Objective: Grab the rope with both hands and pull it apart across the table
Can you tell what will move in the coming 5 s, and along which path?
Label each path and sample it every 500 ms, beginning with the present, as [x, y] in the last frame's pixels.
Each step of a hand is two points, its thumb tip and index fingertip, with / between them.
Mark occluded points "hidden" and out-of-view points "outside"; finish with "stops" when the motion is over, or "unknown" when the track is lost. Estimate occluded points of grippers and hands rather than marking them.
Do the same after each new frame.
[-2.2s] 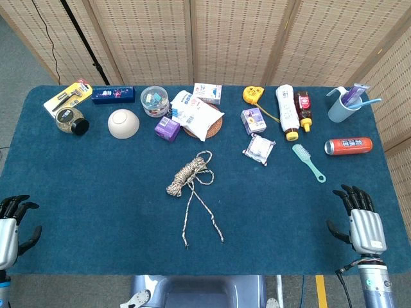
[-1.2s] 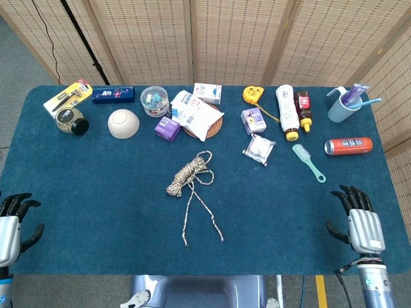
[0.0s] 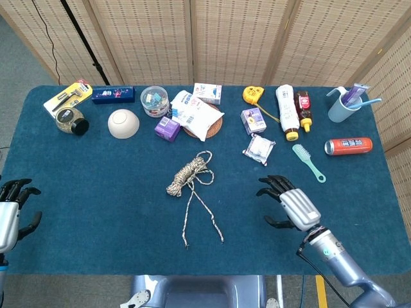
left robot hand: [40, 212]/[40, 193] [38, 209]/[38, 189] [39, 210]/[39, 190] [34, 212]/[34, 192] [28, 215]/[28, 194] [26, 216]/[25, 196] [25, 216]/[24, 196] [24, 217]/[24, 196] [27, 216]/[27, 196] stops
right robot hand: [265, 217]/[257, 195] [241, 217]/[232, 203] [229, 215]/[221, 205] [219, 214]/[211, 206] [210, 215]/[202, 208] [209, 214]/[202, 208] [210, 214]/[204, 209] stops

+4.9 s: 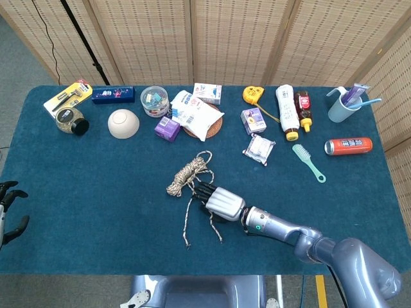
left robot hand: [28, 216]/[28, 196] [28, 216]/[28, 196] [28, 216]/[28, 196] [29, 216]/[29, 196] [30, 216]/[31, 196] [38, 215]/[39, 196] [66, 214]/[72, 197] [106, 213]/[117, 200] [136, 217]/[148, 208] [157, 221]/[168, 215] [167, 221]/[177, 216]
right robot hand: [208, 214]/[205, 211] [209, 213]/[206, 211] [210, 213]/[207, 211] [212, 212]/[209, 210] [213, 212]/[210, 210] [214, 212]/[212, 210] [218, 212]/[215, 209] [222, 212]/[219, 209] [223, 212]/[221, 209] [225, 211]/[223, 208] [228, 209]/[226, 206]

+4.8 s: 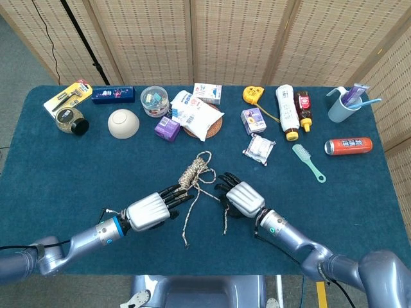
left robot hand: [166, 221]/[176, 216] [170, 220]/[178, 216] [174, 222]/[183, 217] [180, 222]/[187, 218] [185, 222]/[192, 219] [188, 222]/[195, 219] [191, 222]/[196, 220] stops
right robot hand: [227, 209]/[225, 206] [229, 209]/[227, 205] [231, 208]/[229, 204] [234, 207]/[232, 203] [236, 206]/[235, 202] [238, 205]/[236, 202] stops

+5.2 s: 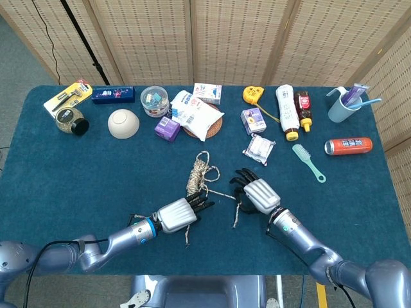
beige braided rope bundle: [201, 183] [201, 183] [201, 184] [201, 185] [201, 187] [198, 187] [196, 185] [194, 184] [191, 183] [190, 183] [182, 179]
left robot hand: [192, 221]/[194, 221] [191, 221]/[193, 220] [190, 219]/[192, 219] [183, 212]/[186, 211] [164, 202]/[166, 201] [143, 192]/[145, 190] [121, 184]/[123, 181] [95, 177]/[97, 174] [69, 171]/[72, 169] [51, 169]/[53, 166] [32, 168]/[35, 165]
right robot hand: [240, 205]/[239, 201] [241, 205]/[239, 201] [241, 204]/[240, 201] [243, 202]/[241, 199] [246, 196]/[245, 193] [250, 189]/[248, 185] [256, 184]/[255, 181] [266, 181]/[265, 178] [277, 181]/[276, 178] [287, 181]/[287, 178] [298, 180]/[298, 177]

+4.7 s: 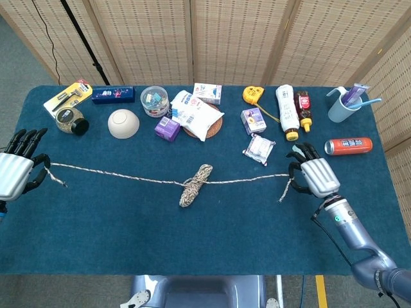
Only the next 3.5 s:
beige braided rope bundle: [189, 183] [177, 176] [179, 177] [181, 178] stops
left robot hand: [46, 169]/[48, 166] [24, 168]/[26, 165] [51, 163]/[54, 160] [95, 166]/[98, 163] [121, 176]/[132, 154] [101, 181]/[113, 143] [53, 193]/[54, 151] [22, 205]/[16, 162]
right robot hand: [292, 181]/[292, 178] [302, 180]/[302, 176] [292, 180]/[292, 177] [272, 183]/[270, 178] [266, 187]/[258, 164] [284, 186]/[276, 151] [313, 191]/[312, 157] [332, 198]/[334, 164]

